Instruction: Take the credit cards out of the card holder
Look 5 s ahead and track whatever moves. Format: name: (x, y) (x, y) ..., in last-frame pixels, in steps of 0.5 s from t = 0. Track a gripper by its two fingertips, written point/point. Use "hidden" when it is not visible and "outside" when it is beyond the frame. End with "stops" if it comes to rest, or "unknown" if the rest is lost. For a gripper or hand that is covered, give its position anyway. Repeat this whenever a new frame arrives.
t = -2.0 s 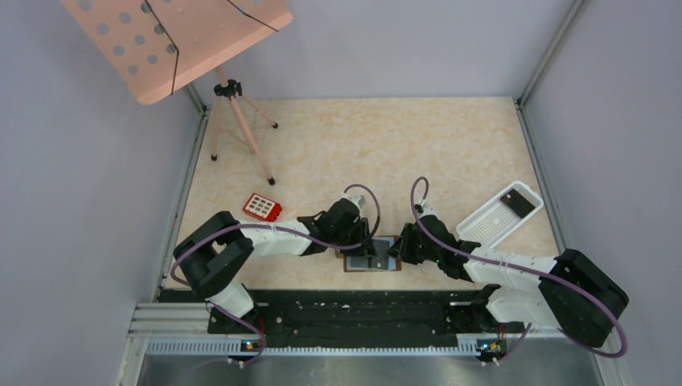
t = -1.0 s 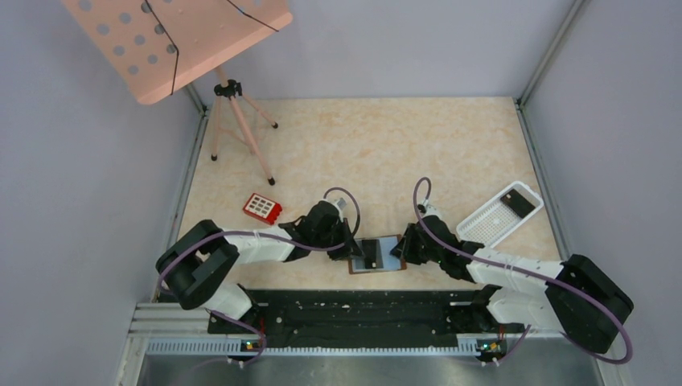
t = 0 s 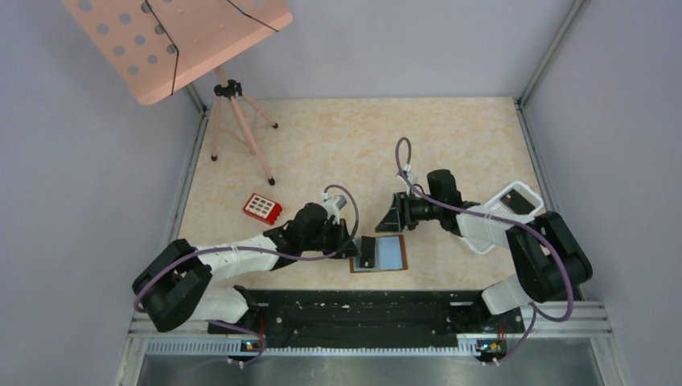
black credit card: (368, 252) (368, 253) (367, 254) (368, 255) (375, 233) (423, 181) (501, 182) (515, 192) stops
robot's left gripper: (361, 253)/(361, 253) (360, 254)/(360, 254) (358, 255)/(358, 255) (357, 255)/(357, 255) (338, 239)/(360, 243) (318, 208)/(347, 216) (289, 200)/(321, 209) (285, 200)/(317, 209) (289, 199)/(320, 208) (291, 200)/(322, 209) (294, 202)/(325, 212)
robot's right gripper: (376, 229)/(381, 227) (364, 239)/(368, 235) (366, 240)/(367, 239) (367, 242)/(367, 242) (374, 222)/(374, 222) (432, 163)/(432, 163) (521, 176)/(521, 176) (540, 182)/(540, 182) (538, 189)/(538, 189) stops

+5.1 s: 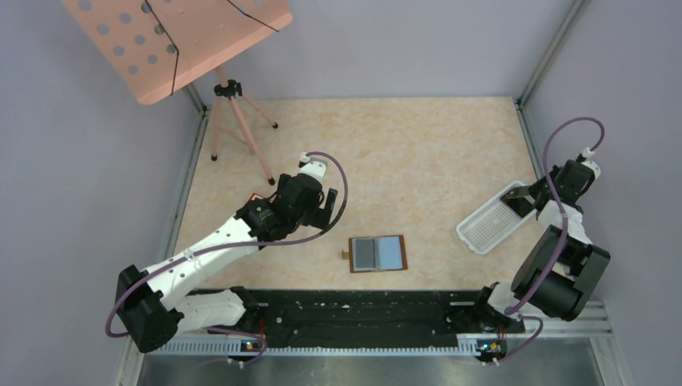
robot's left gripper: (295, 203)/(326, 213) (296, 203)/(327, 213) (296, 203)/(327, 213) (295, 203)/(326, 212) (304, 215)/(331, 217) (329, 247)/(350, 246) (343, 254)/(352, 253) (348, 258)/(348, 258) (353, 253)/(353, 253) stops
robot's right gripper: (535, 187)/(535, 187) (533, 192)/(536, 195) (533, 196)/(538, 201) (533, 192)/(538, 199) (467, 170)/(475, 176) (394, 224)/(408, 227) (382, 232)/(397, 235) (373, 241)/(391, 242) (362, 249)/(385, 248) stops

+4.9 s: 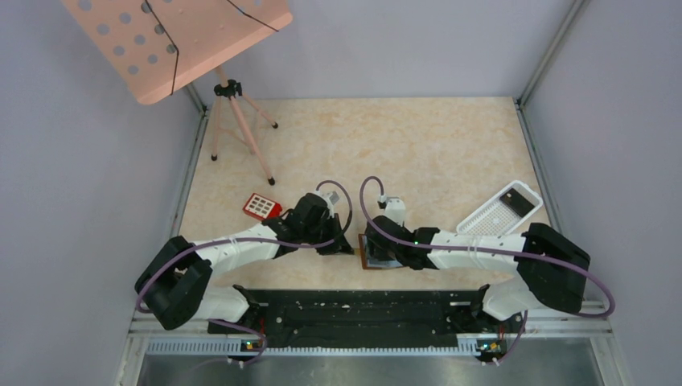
brown card holder: (389, 251) (387, 251) (386, 251) (386, 251) (385, 252) (381, 252) (377, 253) stops
robot's left gripper: (352, 252)/(352, 252) (352, 252)/(352, 252) (351, 253)/(351, 253) (350, 253)/(350, 253) (351, 252)/(351, 252) (349, 253)/(349, 253) (340, 255)/(341, 255) (351, 246)/(357, 245) (369, 247)/(375, 246) stops
robot's right gripper: (367, 249)/(381, 248) (367, 247)/(384, 247) (368, 250)/(381, 249) (367, 249)/(383, 248) (363, 253)/(380, 252) (371, 253)/(386, 251) (388, 249)/(401, 249) (385, 241)/(391, 241) (388, 246)/(392, 246) (390, 251)/(394, 251) (392, 251)/(394, 251)

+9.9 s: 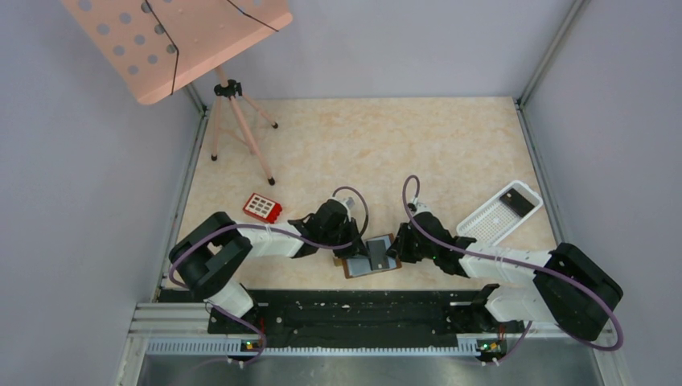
black credit card: (377, 255) (379, 255) (380, 255) (380, 255) (377, 255) (373, 254) (365, 250) (361, 245) (366, 253) (368, 261) (373, 248)
robot's left gripper: (369, 256)/(370, 256) (370, 257)/(374, 256) (373, 256)/(373, 255) (376, 253)/(376, 253) (369, 255)/(369, 255) (366, 255)/(366, 255) (359, 250)/(359, 250) (352, 246)/(352, 246) (360, 252)/(360, 252) (361, 256)/(361, 256) (356, 249)/(362, 251)
robot's right gripper: (386, 253)/(386, 254) (387, 253)/(387, 254) (389, 254)/(389, 254) (389, 256)/(390, 256) (389, 255)/(390, 255) (389, 255)/(389, 255) (390, 255)/(390, 255) (380, 227)/(385, 226) (371, 236)/(376, 233) (368, 244)/(370, 241) (369, 240)/(369, 240)

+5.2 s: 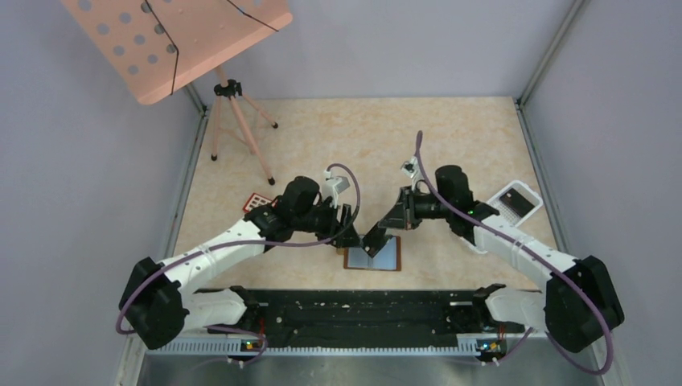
black credit card: (375, 240) (454, 190) (515, 192) (514, 195) (514, 196) (515, 196) stops
robot's left gripper: (350, 239)/(362, 244) (308, 210)/(337, 217) (275, 205)/(307, 210) (274, 202)/(307, 207) (273, 200)/(305, 207) (273, 201)/(306, 207) (273, 201)/(306, 207) (275, 201)/(307, 207) (275, 201)/(307, 207) (277, 201)/(310, 208) (291, 211)/(322, 217)
robot's right gripper: (379, 224)/(379, 224) (468, 175)/(468, 175) (534, 177)/(534, 177) (531, 184)/(531, 184) (530, 185)/(530, 185) (528, 185)/(528, 185) (532, 185)/(532, 186) (532, 184)/(532, 184) (533, 184)/(534, 185) (533, 189)/(537, 193) (519, 178)/(524, 181)

